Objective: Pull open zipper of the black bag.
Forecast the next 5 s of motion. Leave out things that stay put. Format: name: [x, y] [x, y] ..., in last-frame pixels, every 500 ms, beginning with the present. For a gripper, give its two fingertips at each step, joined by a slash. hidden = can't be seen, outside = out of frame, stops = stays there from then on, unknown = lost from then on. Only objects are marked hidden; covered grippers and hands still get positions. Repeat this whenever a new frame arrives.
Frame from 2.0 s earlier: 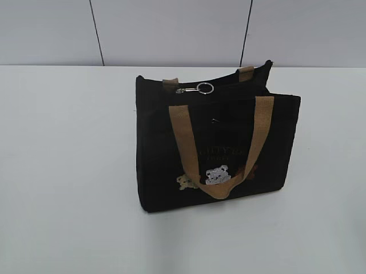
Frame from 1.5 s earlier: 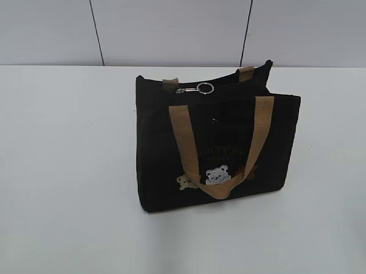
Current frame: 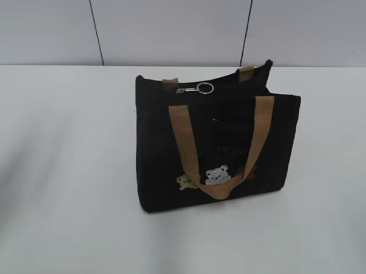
robot's left gripper: outside [102, 85]/[121, 95] [130, 85]/[146, 99] [147, 94]/[158, 105] [149, 98]/[154, 104] [151, 101]/[152, 103] stops
robot's right gripper: outside outside outside outside outside outside [292, 41]/[320, 42] [207, 60]/[233, 61] [196, 83]/[221, 84] [191, 82]/[215, 83] [193, 93]/[217, 94]

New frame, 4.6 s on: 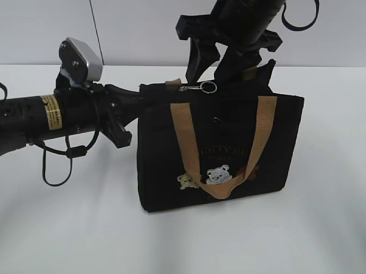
silver ring zipper pull: [200, 87] [200, 91] [194, 94] [188, 97] stops
robot's right gripper: [191, 82]/[215, 83] [193, 93]/[217, 94] [198, 93]/[209, 94] [189, 93]/[191, 94] [187, 89]/[187, 89] [167, 74]/[188, 74] [174, 88]/[194, 85] [174, 90]/[192, 87] [173, 93]/[189, 90] [176, 92]/[185, 91] [181, 90]/[181, 90]

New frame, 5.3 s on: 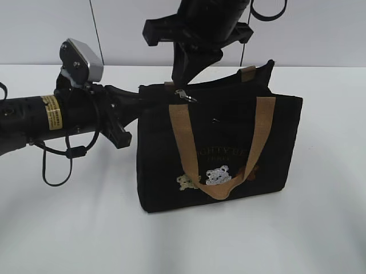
silver ring zipper pull: [186, 96] [186, 96] [186, 96] [186, 96] [187, 98] [192, 94] [214, 79] [246, 62] [269, 54] [278, 58] [273, 71]
robot's left gripper: [150, 103]/[152, 104] [150, 103]/[151, 104] [150, 103]/[151, 104] [150, 103]/[151, 104] [150, 103]/[151, 104] [150, 103]/[151, 104] [150, 103]/[151, 104] [152, 102]/[153, 103] [151, 103]/[152, 104] [149, 101]/[151, 103] [127, 80]/[139, 90]
robot's right gripper: [178, 84]/[179, 84] [167, 82]/[189, 80] [171, 90]/[192, 85] [179, 100]/[198, 91] [186, 101]/[193, 98] [195, 95]/[195, 95] [223, 74]/[223, 74] [259, 48]/[259, 48] [286, 41]/[286, 41] [283, 40]/[290, 39] [276, 42]/[307, 35]

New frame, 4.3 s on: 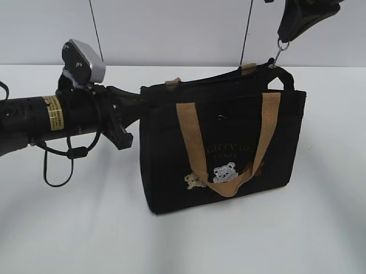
silver ring zipper pull: [280, 52] [275, 65] [271, 78] [269, 83] stops
robot's left gripper: [151, 103]/[152, 105] [142, 91]/[151, 100] [77, 81]/[94, 87] [8, 87]/[32, 87] outside outside outside stops
robot's right gripper: [288, 39]/[288, 39] [272, 41]/[302, 37] [275, 42]/[306, 35] [294, 37]/[326, 32] outside outside outside stops

